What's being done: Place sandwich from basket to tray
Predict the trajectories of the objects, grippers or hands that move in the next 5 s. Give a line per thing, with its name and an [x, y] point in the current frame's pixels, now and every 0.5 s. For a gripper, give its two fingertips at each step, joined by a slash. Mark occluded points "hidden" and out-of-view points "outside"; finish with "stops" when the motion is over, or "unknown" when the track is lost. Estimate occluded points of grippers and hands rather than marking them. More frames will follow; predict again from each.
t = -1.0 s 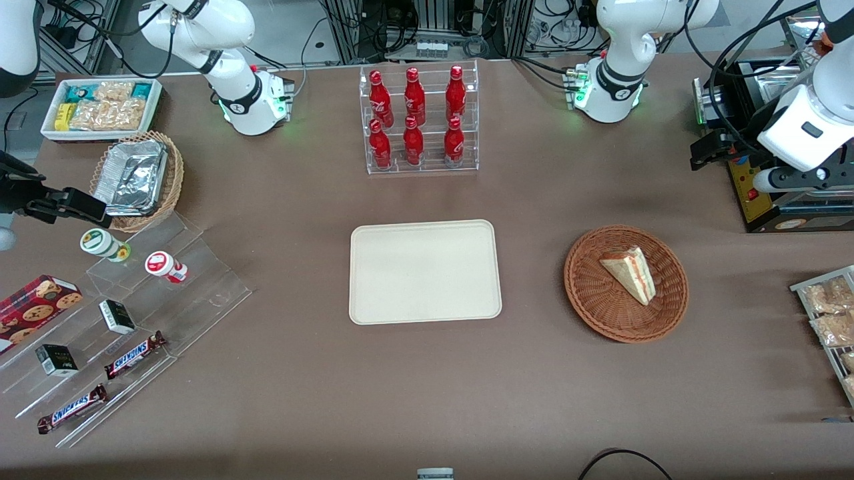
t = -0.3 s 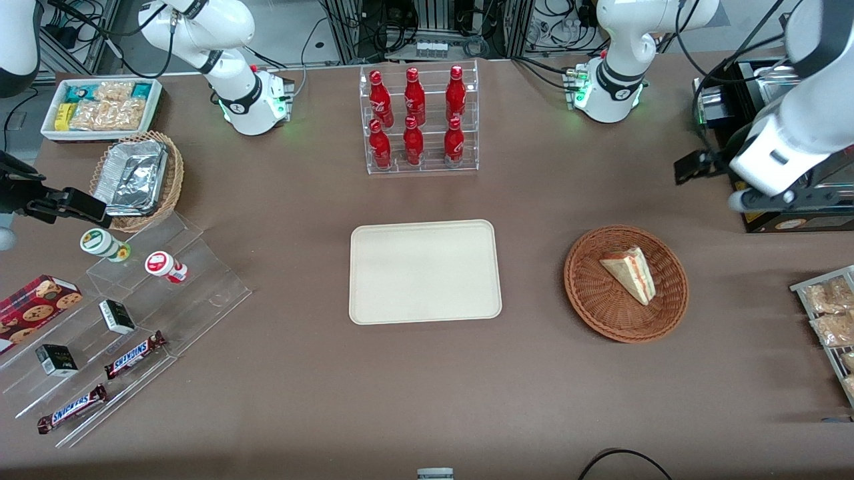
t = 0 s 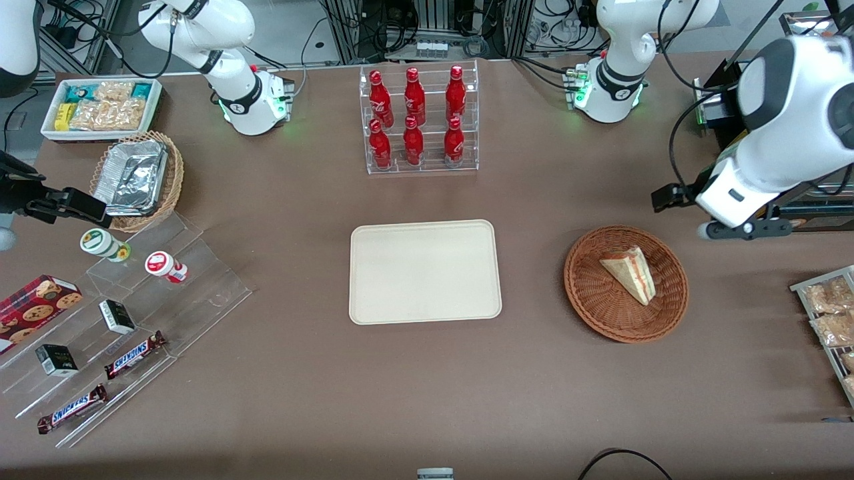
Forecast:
triangular sandwich: [631, 273] [631, 273] [631, 273] [631, 274] [631, 275] [631, 276] [631, 276] [624, 273] [562, 273] [499, 273] [453, 273]
gripper: [659, 207]/[705, 204] [636, 238]/[677, 235] [630, 246]/[668, 242] [634, 262]/[663, 243] [630, 262]/[655, 240] [624, 269]/[649, 247] [618, 269]/[637, 252] [624, 259]/[632, 254] [582, 253]/[588, 251] [495, 253]/[501, 252] [436, 251]/[442, 249]

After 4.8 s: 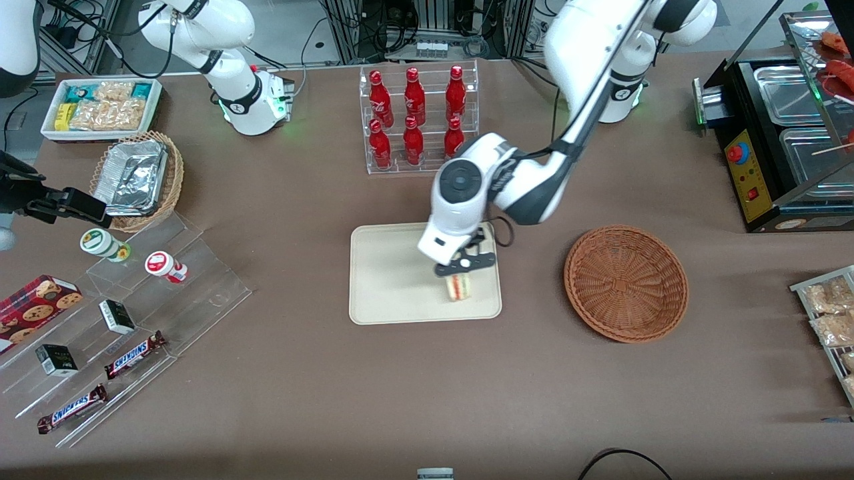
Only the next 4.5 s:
triangular sandwich: [456, 273] [446, 273] [436, 273] [426, 273] stops
gripper: [450, 253]/[456, 252] [419, 255]/[425, 253] [419, 255]/[424, 254] [420, 256]/[426, 255] [414, 258]/[432, 254] [400, 260]/[437, 254] [417, 253]/[458, 246] [481, 241]/[528, 237] [588, 221]/[640, 224] [681, 185]/[736, 190]

